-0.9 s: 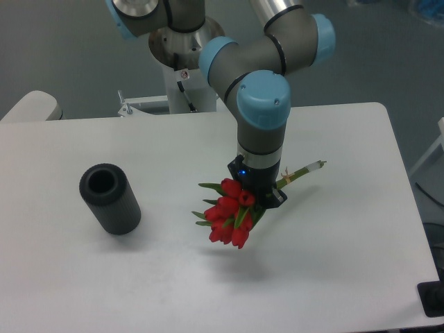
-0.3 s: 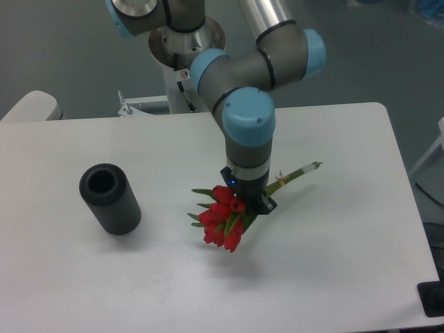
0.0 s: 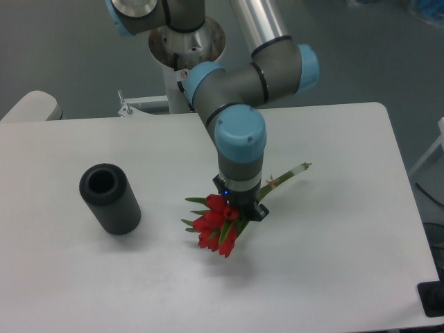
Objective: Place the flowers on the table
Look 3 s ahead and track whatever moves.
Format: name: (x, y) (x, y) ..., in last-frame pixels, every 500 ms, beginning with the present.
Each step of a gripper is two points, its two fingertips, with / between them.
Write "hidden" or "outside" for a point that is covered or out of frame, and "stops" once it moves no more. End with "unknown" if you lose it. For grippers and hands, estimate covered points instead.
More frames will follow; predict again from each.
bunch of red tulips: (233, 210) (212, 232) (203, 246) (218, 257) (234, 268) (242, 274) (242, 274)
gripper: (242, 215)/(240, 213) (222, 233)/(220, 232) (220, 252)/(200, 237) (229, 251)/(197, 229) (247, 238)/(219, 210) (266, 227)/(241, 197) (284, 221)/(260, 190)

